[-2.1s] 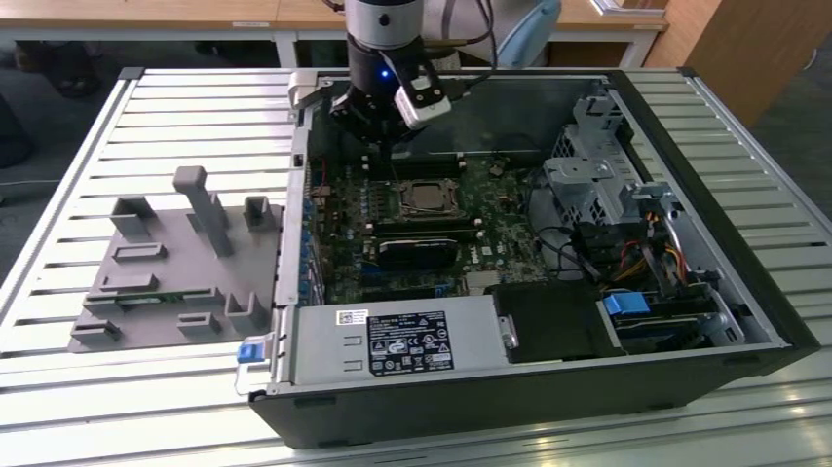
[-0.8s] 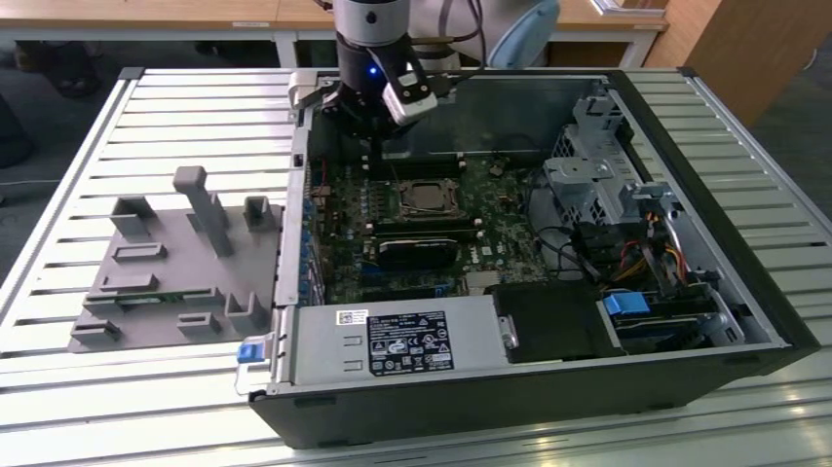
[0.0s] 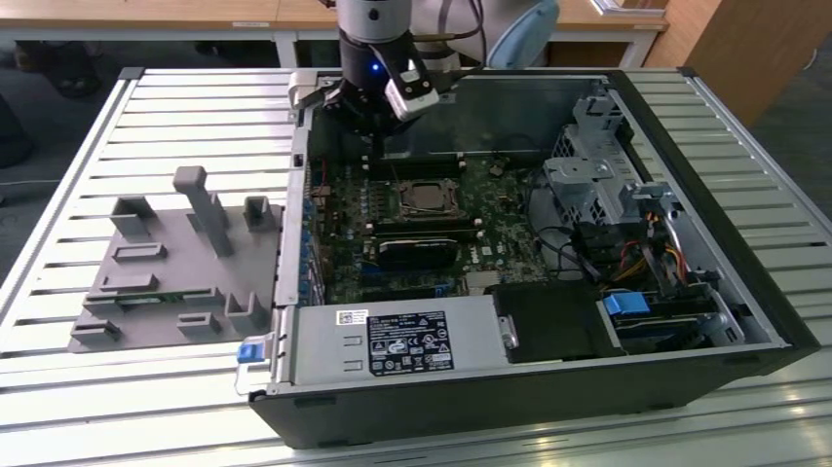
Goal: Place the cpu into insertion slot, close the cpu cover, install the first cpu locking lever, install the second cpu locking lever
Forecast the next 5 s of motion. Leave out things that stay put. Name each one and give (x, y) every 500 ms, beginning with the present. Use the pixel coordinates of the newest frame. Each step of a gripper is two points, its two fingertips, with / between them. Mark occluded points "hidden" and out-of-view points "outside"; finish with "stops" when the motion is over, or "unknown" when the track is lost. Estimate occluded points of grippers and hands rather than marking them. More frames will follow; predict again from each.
metal CPU locking lever: (394, 166) (398, 167) (403, 167) (407, 168) (412, 168) (414, 169) (415, 170) stops
gripper: (378, 157)/(378, 157) (387, 156)/(387, 156) (401, 155)/(401, 155) (416, 155)/(416, 155) (419, 155)/(418, 155) (419, 159)/(419, 159) (422, 160)/(421, 160) (423, 161)/(422, 161) (425, 162)/(424, 162) (428, 164)/(427, 164) (431, 166)/(430, 166)

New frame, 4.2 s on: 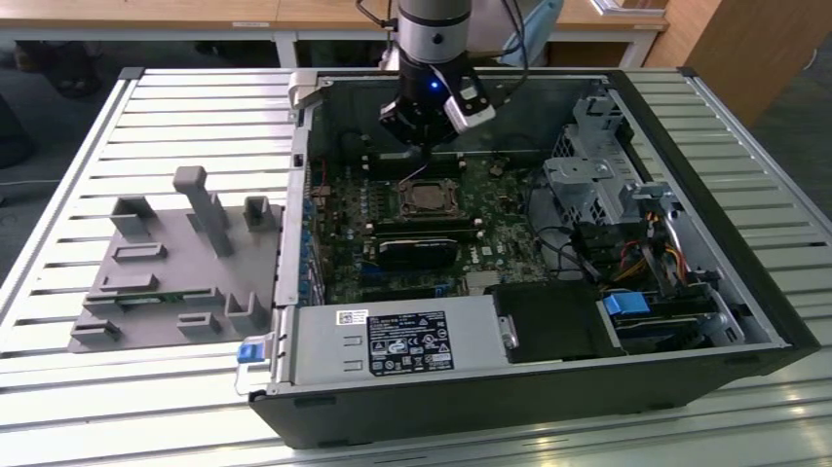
gripper: (426, 163)/(425, 163) (429, 165)/(428, 165) (432, 167)/(431, 167) (434, 170)/(433, 170) (435, 173)/(435, 173) stops

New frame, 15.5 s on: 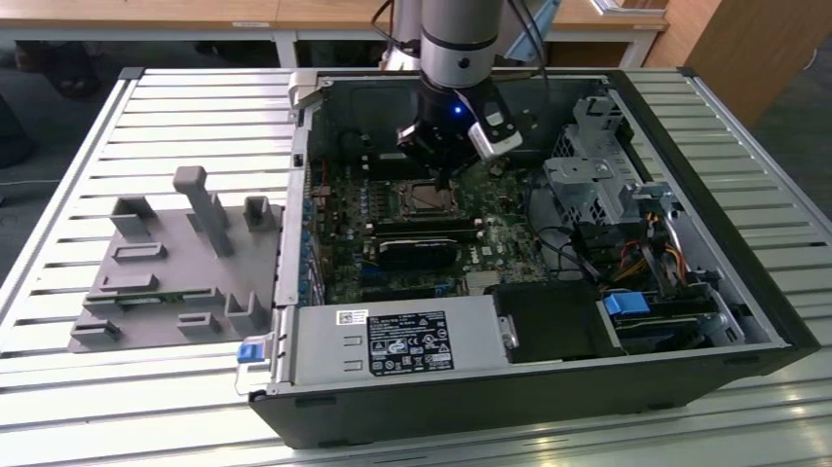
gripper: (443, 188)/(443, 188) (443, 191)/(442, 191) (444, 196)/(443, 196) (444, 200)/(444, 200) (445, 205)/(445, 205) (439, 208)/(439, 208) (429, 209)/(429, 209) (426, 208)/(426, 208) (422, 211)/(422, 211) stops

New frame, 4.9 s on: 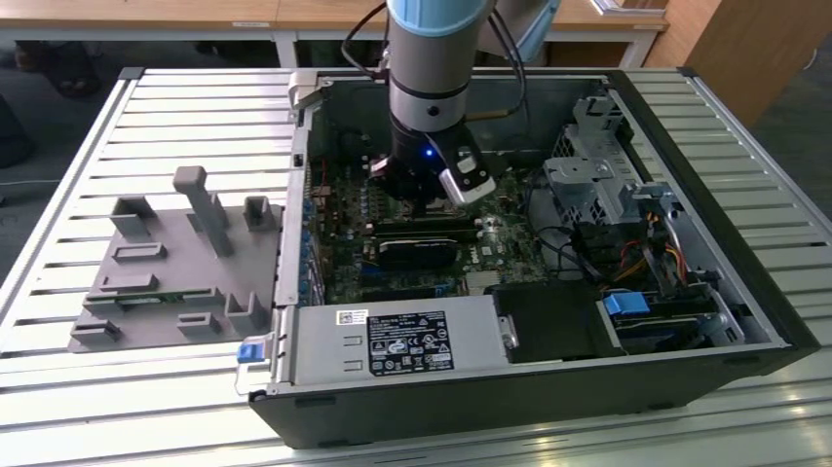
gripper: (419, 215)/(419, 215) (417, 217)/(417, 217) (413, 217)/(413, 217) (413, 219)/(412, 219) (411, 221)/(410, 221) (408, 222)/(407, 222) (406, 220)/(405, 220) stops

